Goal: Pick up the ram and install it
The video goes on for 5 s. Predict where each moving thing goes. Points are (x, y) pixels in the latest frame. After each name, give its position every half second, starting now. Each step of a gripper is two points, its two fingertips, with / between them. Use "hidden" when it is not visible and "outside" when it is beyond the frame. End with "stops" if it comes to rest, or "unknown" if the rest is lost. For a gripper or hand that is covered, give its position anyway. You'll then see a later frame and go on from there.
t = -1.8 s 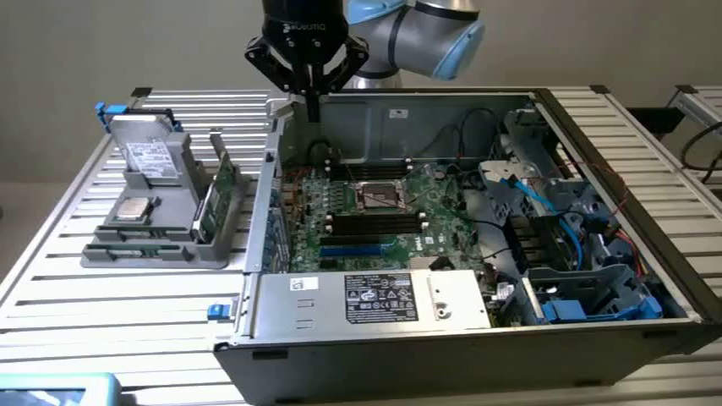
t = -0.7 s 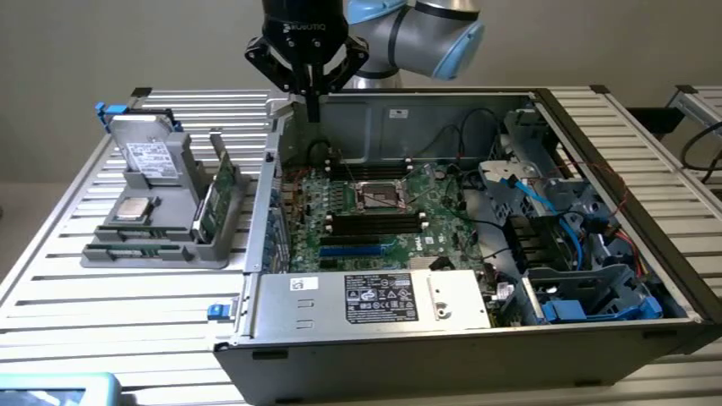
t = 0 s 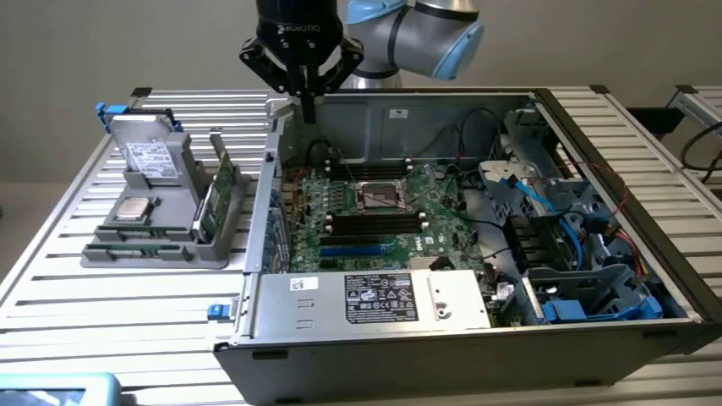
gripper: (311, 120)/(311, 120) (304, 125)/(304, 125) (285, 128)/(284, 128) (266, 130)/(266, 130) (247, 133)/(246, 133) (227, 137)/(227, 137) (207, 140)/(207, 140) (188, 144)/(188, 144) (169, 148)/(169, 148) (151, 153)/(151, 153) (136, 156)/(135, 156)

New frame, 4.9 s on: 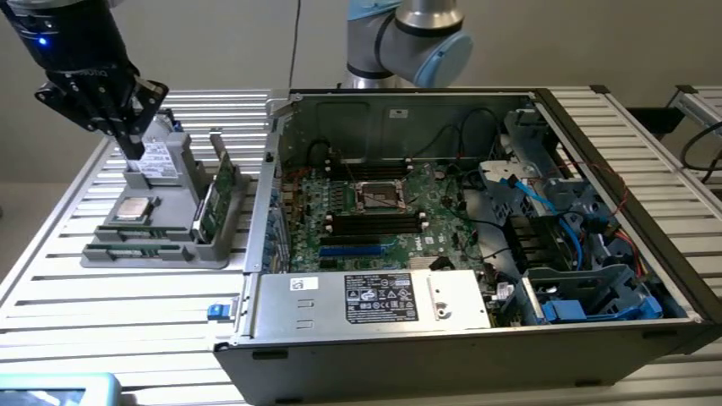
gripper: (138, 156)/(137, 155) (127, 158)/(126, 158) (121, 163)/(120, 163) (124, 168)/(123, 168) stops

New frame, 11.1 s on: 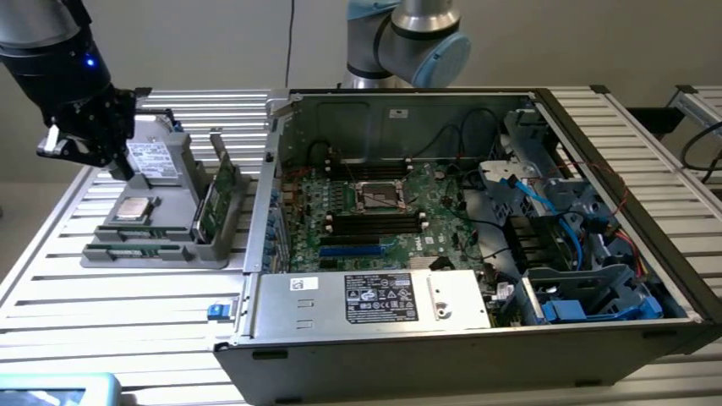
gripper: (124, 178)/(124, 178) (125, 178)/(125, 178) (125, 178)/(125, 178) (126, 176)/(123, 180) (126, 172)/(116, 185) (126, 175)/(115, 190) (126, 183)/(115, 198) (127, 190)/(117, 205) (129, 196)/(119, 211) (130, 200)/(121, 215) (131, 204)/(123, 219)

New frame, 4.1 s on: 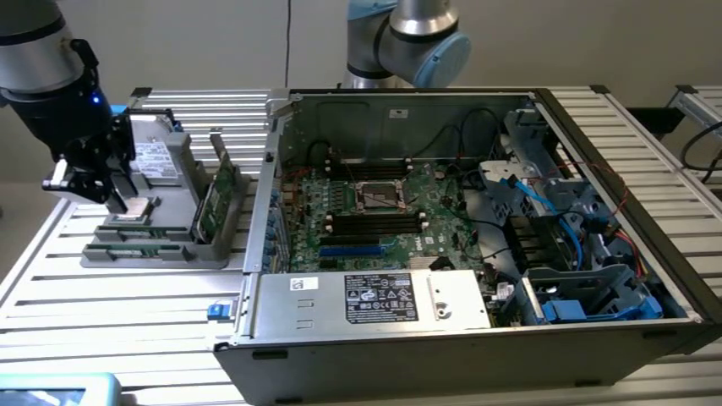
gripper: (129, 196)/(120, 212) (130, 201)/(122, 216) (131, 205)/(123, 220) (132, 209)/(124, 224) (134, 213)/(126, 228) (135, 217)/(127, 232) (137, 221)/(129, 236) (139, 224)/(131, 239) (141, 228)/(133, 243) (144, 231)/(136, 245) (146, 233)/(139, 248)

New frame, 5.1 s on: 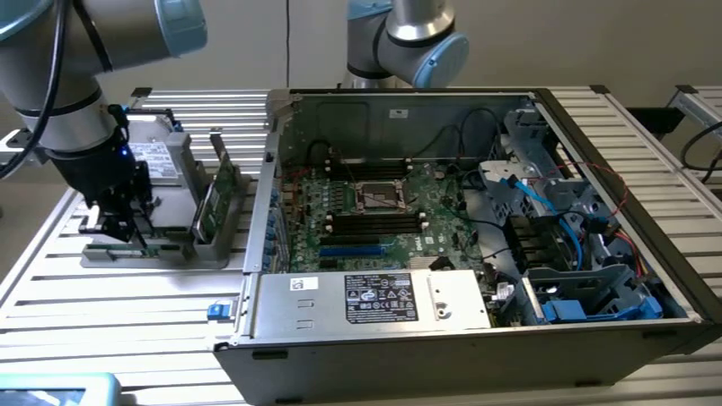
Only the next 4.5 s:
green RAM stick: (135, 251) (135, 251) (135, 251) (135, 251) (135, 251) (135, 250) (133, 247) (126, 238) (119, 229) (112, 220)
gripper: (146, 234)/(139, 248) (148, 236)/(141, 250) (149, 238)/(142, 253) (150, 240)/(143, 254) (151, 241)/(144, 255) (148, 247)/(147, 250) (145, 245)/(145, 247) (139, 238)/(139, 239) (133, 228)/(132, 229) (126, 218)/(125, 219)

